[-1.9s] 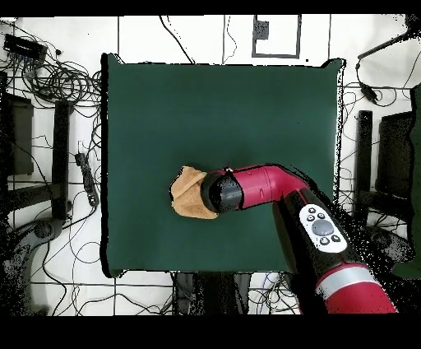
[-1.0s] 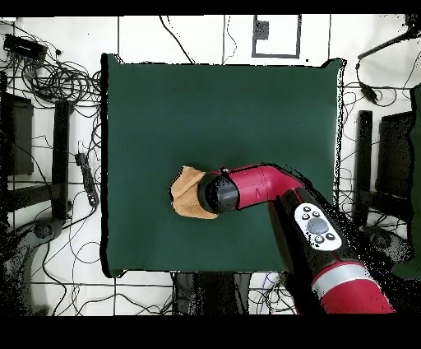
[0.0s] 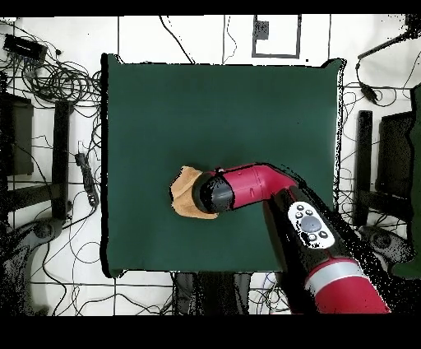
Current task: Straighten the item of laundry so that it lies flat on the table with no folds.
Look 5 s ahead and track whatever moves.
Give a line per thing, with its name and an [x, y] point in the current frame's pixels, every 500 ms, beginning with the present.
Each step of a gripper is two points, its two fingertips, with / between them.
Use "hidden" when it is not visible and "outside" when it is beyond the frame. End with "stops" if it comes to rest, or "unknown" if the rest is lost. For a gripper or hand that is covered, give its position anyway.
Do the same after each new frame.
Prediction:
tan cloth: [201, 192] [199, 192] [198, 192] [198, 192] [198, 192] [199, 191] [201, 190] [202, 186] [203, 182] [202, 176] [201, 168]
gripper: [206, 183]/[216, 176] [194, 185]/[204, 177] [195, 182]/[199, 179] [197, 181]/[197, 181] [197, 181]/[197, 181] [198, 179]/[198, 179] [202, 178]/[202, 178] [204, 170]/[204, 170] [206, 164]/[206, 164] [206, 162]/[206, 162] [213, 161]/[213, 161]

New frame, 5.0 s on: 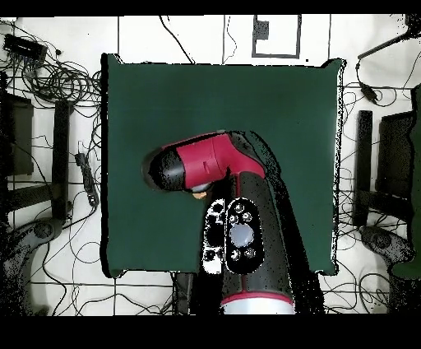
tan cloth: [201, 168] [209, 159] [215, 155] [224, 152] [225, 151] [223, 150] [221, 150] [220, 148] [222, 146] [225, 141] [227, 140]
gripper: [214, 162]/[214, 162] [230, 154]/[230, 154] [234, 148]/[234, 148] [246, 152]/[246, 152] [243, 152]/[243, 152] [236, 151]/[236, 151] [232, 148]/[232, 148] [233, 148]/[233, 148] [235, 147]/[235, 147] stops

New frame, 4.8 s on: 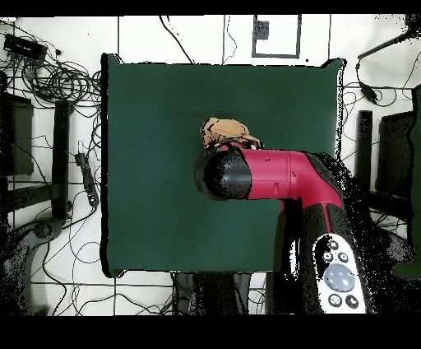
gripper: [236, 144]/[236, 144] [235, 145]/[235, 145] [235, 145]/[235, 145] [231, 141]/[231, 141] [231, 141]/[231, 141] [232, 143]/[232, 143] [239, 145]/[239, 145] [239, 145]/[239, 145] [239, 146]/[239, 146] [228, 147]/[228, 147] [207, 153]/[207, 153]

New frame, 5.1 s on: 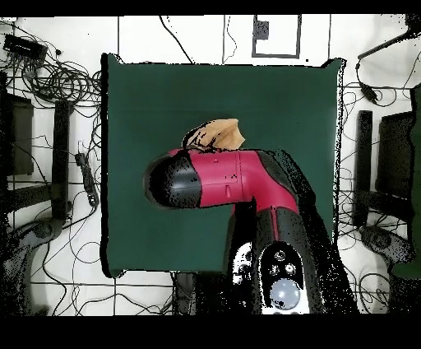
gripper: [206, 153]/[206, 153] [208, 146]/[208, 146] [209, 142]/[209, 142] [212, 156]/[212, 156] [214, 160]/[214, 160] [213, 157]/[213, 157] [211, 156]/[211, 156] [210, 158]/[210, 158] [208, 159]/[208, 159] stops

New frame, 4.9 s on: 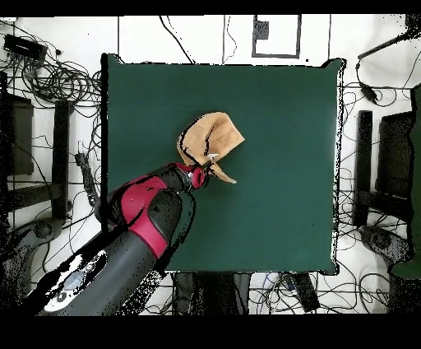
tan cloth: [209, 142] [208, 142] [206, 142] [204, 142] [202, 143] [200, 145] [198, 147] [199, 146] stops
gripper: [208, 161]/[208, 161] [204, 159]/[204, 159] [191, 152]/[191, 152] [186, 149]/[186, 149] [181, 152]/[181, 152] [170, 157]/[170, 157] [170, 160]/[170, 160] [170, 160]/[171, 160] [165, 157]/[176, 161] [165, 157]/[176, 161] [170, 155]/[182, 160]

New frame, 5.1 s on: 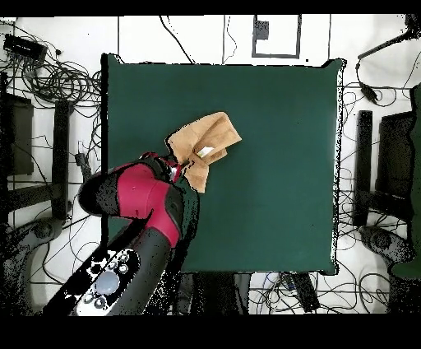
gripper: [174, 154]/[187, 159] [179, 144]/[192, 150] [167, 144]/[181, 149] [155, 143]/[169, 147] [164, 141]/[178, 146] [176, 158]/[189, 161] [185, 160]/[198, 161] [190, 156]/[204, 156] [192, 155]/[205, 154] [189, 155]/[202, 154] [185, 156]/[198, 155]

